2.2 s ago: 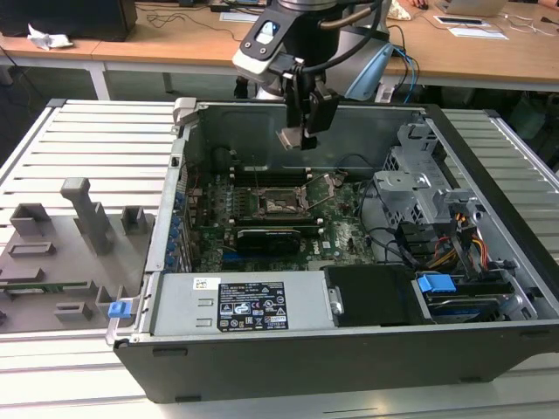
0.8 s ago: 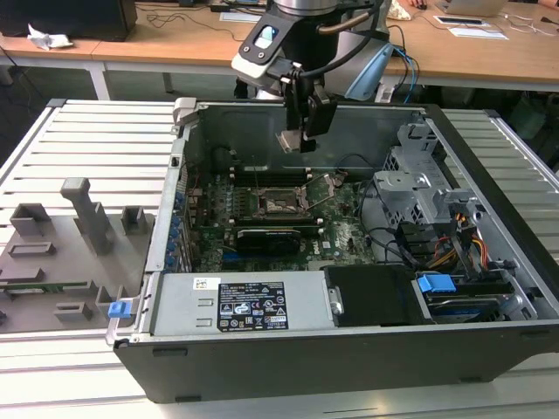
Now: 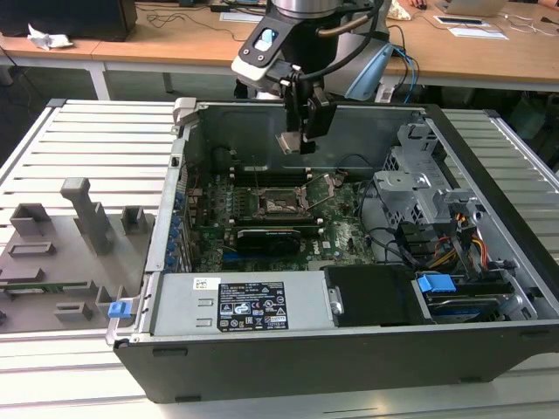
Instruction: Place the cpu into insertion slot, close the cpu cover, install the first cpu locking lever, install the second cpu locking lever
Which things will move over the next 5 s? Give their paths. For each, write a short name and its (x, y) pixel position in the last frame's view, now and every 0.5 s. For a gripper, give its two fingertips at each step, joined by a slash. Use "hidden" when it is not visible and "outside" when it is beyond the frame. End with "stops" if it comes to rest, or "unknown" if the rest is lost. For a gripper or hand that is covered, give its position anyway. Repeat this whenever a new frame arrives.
silver CPU chip: (293, 143) (292, 145) (292, 146) (291, 149) (290, 154) (289, 155) (289, 157) (288, 158) stops
gripper: (306, 153)/(295, 135) (306, 156)/(295, 137) (305, 158)/(294, 139) (305, 160)/(294, 142) (304, 164)/(294, 146) (302, 169)/(295, 150) (301, 169)/(293, 151) (300, 170)/(293, 151) (300, 170)/(293, 151) (300, 171)/(293, 152) (298, 175)/(294, 156)

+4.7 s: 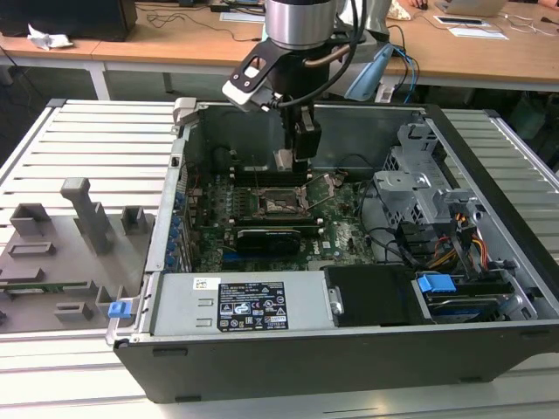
silver CPU chip: (287, 160) (287, 163) (287, 166) (286, 169) (286, 171) (286, 172) (286, 173) stops
gripper: (300, 171)/(293, 153) (298, 177)/(294, 158) (298, 179)/(293, 160) (297, 181)/(293, 162) (297, 183)/(293, 164) (297, 183)/(293, 164) (297, 185)/(293, 166) stops

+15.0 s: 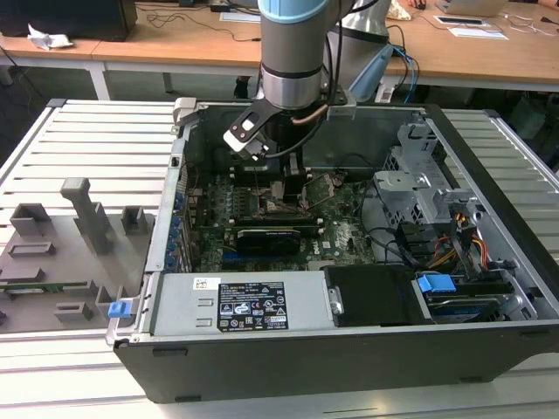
gripper: (291, 202)/(288, 184) (287, 205)/(285, 187) (287, 206)/(284, 188) (286, 209)/(284, 191) (286, 210)/(283, 192) stops

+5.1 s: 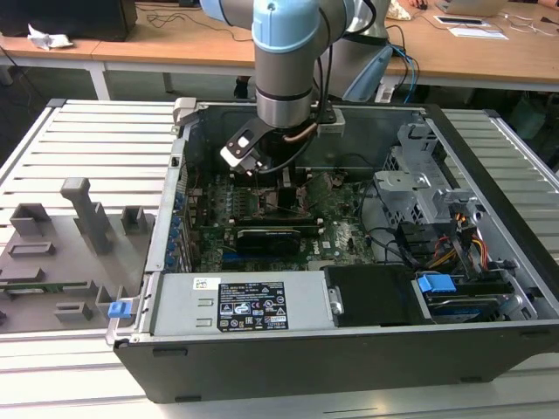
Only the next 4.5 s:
gripper: (285, 213)/(282, 192) (286, 212)/(283, 191) (286, 209)/(283, 188) (285, 203)/(284, 193) (285, 198)/(285, 196) (285, 196)/(285, 196) (285, 196)/(285, 195) (285, 193)/(285, 193) stops

